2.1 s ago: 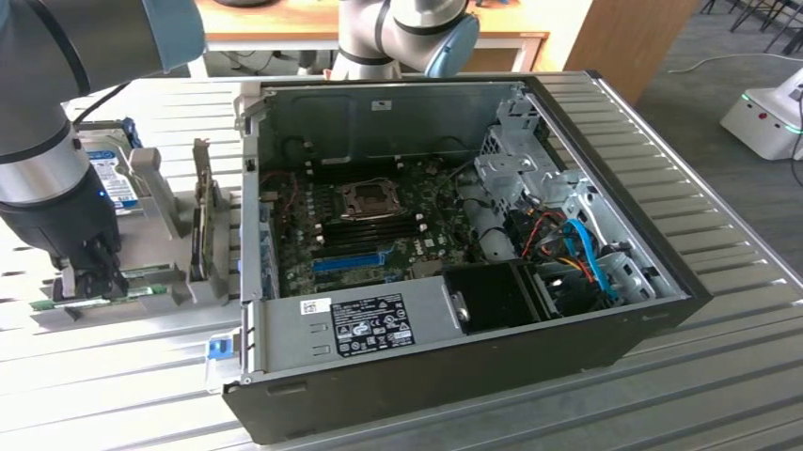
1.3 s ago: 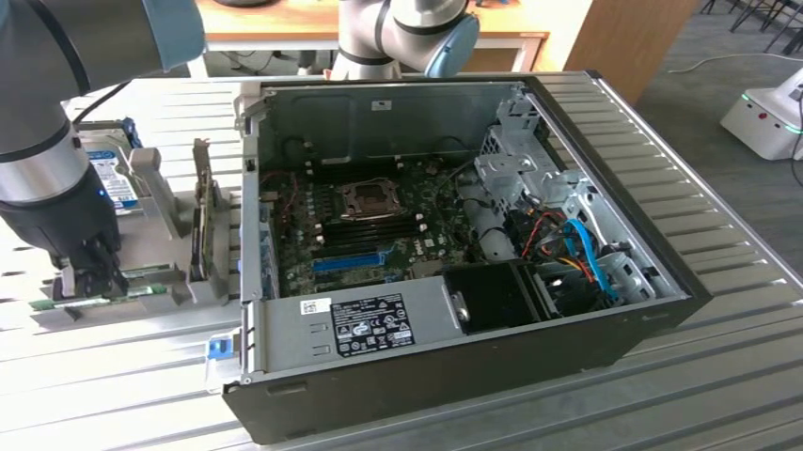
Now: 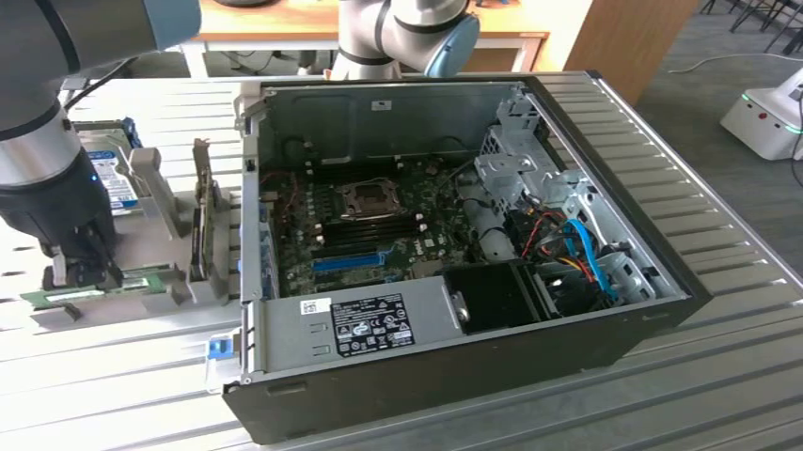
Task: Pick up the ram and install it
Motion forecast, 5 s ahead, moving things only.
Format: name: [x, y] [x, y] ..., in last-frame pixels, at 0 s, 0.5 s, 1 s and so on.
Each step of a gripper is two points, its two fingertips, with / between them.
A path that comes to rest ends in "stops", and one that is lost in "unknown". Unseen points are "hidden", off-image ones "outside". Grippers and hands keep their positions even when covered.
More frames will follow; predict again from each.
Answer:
green RAM stick: [92, 289] [88, 285] [85, 280] [81, 275] [76, 270] [72, 264] [67, 258] [62, 253] [58, 247] [54, 241] [49, 234]
black robot gripper: [108, 288]/[109, 284] [104, 283]/[105, 279] [100, 277]/[101, 274] [97, 272]/[98, 268] [93, 267]/[94, 263] [89, 262]/[91, 258] [84, 256]/[87, 252] [80, 250]/[82, 247] [76, 244]/[78, 241] [71, 238]/[74, 234] [66, 231]/[69, 227]

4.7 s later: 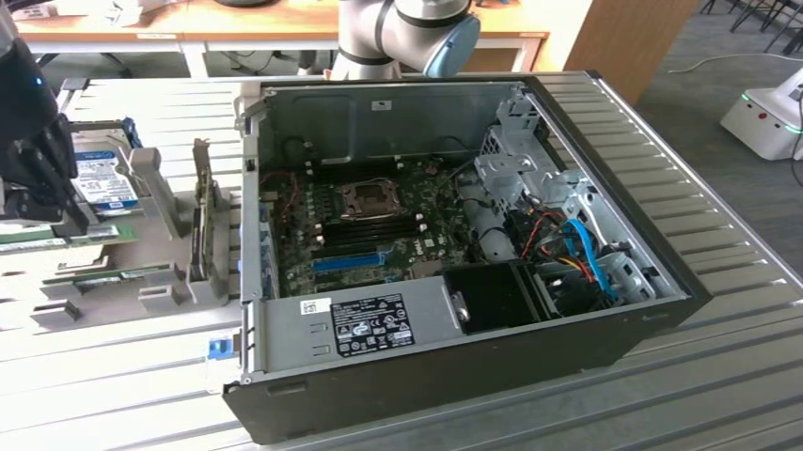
green RAM stick: [51, 238] [47, 231] [42, 224] [38, 218] [34, 212] [30, 206] [26, 200] [26, 196] [33, 195] [39, 194] [45, 193]
black robot gripper: [69, 236]/[72, 232] [65, 228]/[67, 225] [59, 221]/[62, 218] [54, 214]/[56, 210] [49, 208]/[52, 205] [45, 202]/[47, 199] [40, 196]/[43, 193] [40, 192]/[43, 189] [47, 191]/[49, 188] [53, 190]/[56, 186] [60, 189]/[62, 185]

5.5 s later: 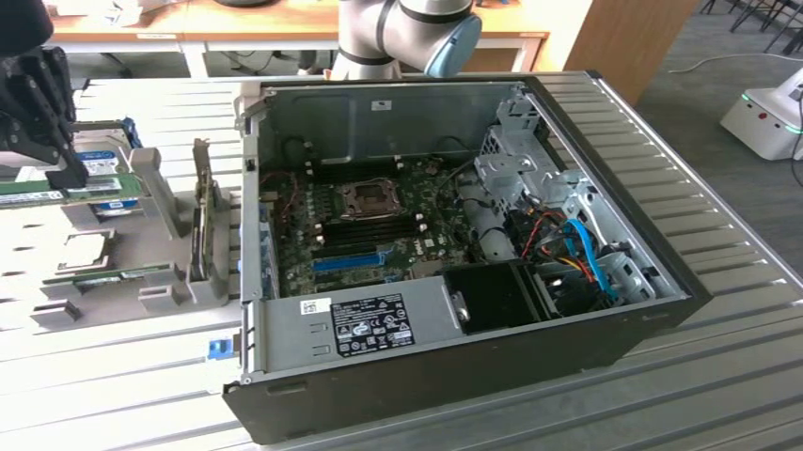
green RAM stick: [51, 192] [65, 190] [82, 190] [99, 188] [117, 186] [135, 185] [153, 183] [172, 183] [194, 181] [215, 179] [235, 177]
black robot gripper: [66, 188]/[69, 184] [83, 187]/[85, 183] [103, 185]/[105, 181] [123, 183]/[124, 179] [141, 181]/[142, 178] [159, 180]/[160, 176] [177, 178]/[178, 174] [196, 176]/[198, 173] [218, 176]/[219, 172] [238, 174]/[239, 170] [257, 173]/[258, 169]

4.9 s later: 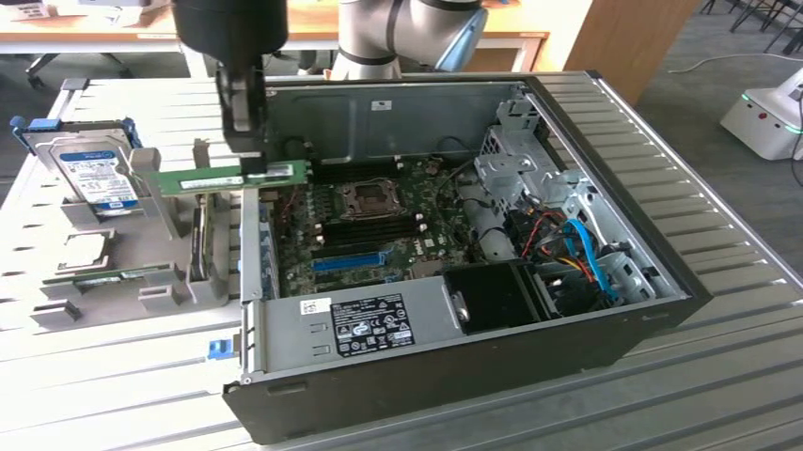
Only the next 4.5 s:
green RAM stick: [231, 178] [250, 175] [267, 174] [285, 173] [304, 172] [321, 170] [337, 169] [351, 168] [361, 168] [360, 167]
black robot gripper: [253, 173]/[255, 169] [272, 172]/[274, 168] [290, 170]/[291, 166] [309, 168]/[309, 164] [327, 167]/[327, 163] [346, 165]/[346, 161] [362, 164]/[362, 161] [375, 163]/[375, 160] [385, 163]/[385, 159] [385, 162]/[385, 158]

